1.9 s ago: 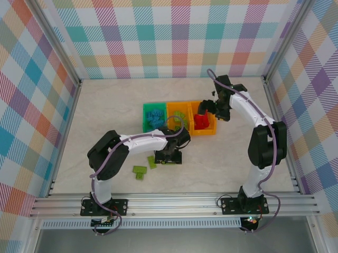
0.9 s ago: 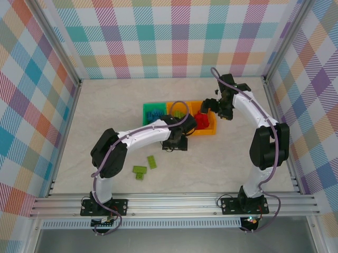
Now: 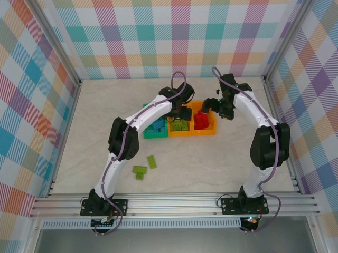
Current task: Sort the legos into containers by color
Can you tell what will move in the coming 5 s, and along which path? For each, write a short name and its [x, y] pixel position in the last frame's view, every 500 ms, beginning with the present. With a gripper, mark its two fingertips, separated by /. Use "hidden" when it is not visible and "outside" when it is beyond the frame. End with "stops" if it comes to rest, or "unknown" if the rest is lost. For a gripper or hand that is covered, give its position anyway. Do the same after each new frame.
long green lego brick: [152, 162] [152, 162] [152, 162] [153, 162] [159, 157] hidden [182, 115] [184, 116] stops
robot's left gripper: [170, 117]/[186, 118] [140, 120]/[160, 117] [103, 148]/[121, 139] [103, 152]/[122, 143] [103, 153]/[121, 144] [108, 164]/[125, 154] [118, 169]/[135, 159] [126, 174]/[142, 162] [129, 178]/[144, 167] [130, 177]/[143, 166] [131, 174]/[143, 166]
robot's right gripper: [205, 112]/[221, 117] [191, 120]/[208, 122] [150, 158]/[167, 155] [147, 165]/[160, 162] [155, 162]/[161, 161] [164, 132]/[170, 131] [180, 108]/[187, 108] [175, 112]/[187, 112] [175, 112]/[189, 112] [175, 110]/[189, 110] [177, 111]/[192, 111]

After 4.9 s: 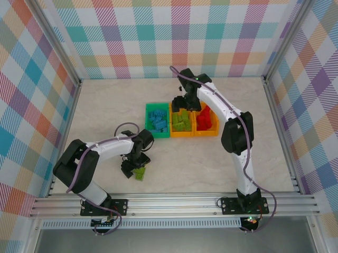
long green lego brick: [138, 169] [139, 169] [140, 168] [141, 167] [142, 166] [142, 166] [142, 166] [153, 150] [166, 129] [177, 120] hidden
robot's left gripper: [131, 175]/[143, 166] [133, 172]/[142, 165] [134, 168]/[142, 162] [135, 163]/[143, 158] [135, 164]/[144, 158] [136, 164]/[144, 159] [136, 163]/[142, 159] [147, 146]/[152, 143] [161, 121]/[167, 118] [172, 114]/[179, 111] [166, 114]/[184, 107]
robot's right gripper: [177, 111]/[191, 111] [180, 112]/[195, 112] [181, 112]/[196, 112] [184, 111]/[199, 111] [185, 112]/[200, 112] [186, 113]/[201, 113] [186, 113]/[201, 113] [186, 113]/[202, 113] [192, 107]/[208, 108] [199, 115]/[215, 116] [185, 127]/[201, 124]

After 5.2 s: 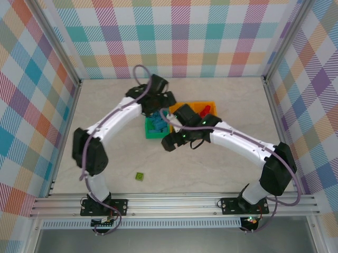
small square green lego brick: [139, 177] hidden hidden hidden hidden hidden [183, 121] stops
robot's left gripper: [153, 110]/[170, 102] [104, 139]/[118, 125] [100, 150]/[113, 135] [98, 151]/[111, 135] [98, 151]/[111, 136] [98, 152]/[112, 137] [98, 153]/[112, 138] [97, 150]/[111, 136] [100, 138]/[118, 132] [101, 132]/[119, 129] [106, 127]/[124, 125]
robot's right gripper: [166, 144]/[180, 135] [143, 176]/[151, 161] [136, 184]/[142, 169] [138, 183]/[141, 173] [142, 173]/[144, 168] [177, 115]/[182, 114] [177, 119]/[190, 116] [203, 112]/[222, 110] [225, 129]/[244, 130] [225, 122]/[243, 123] [225, 121]/[243, 122]

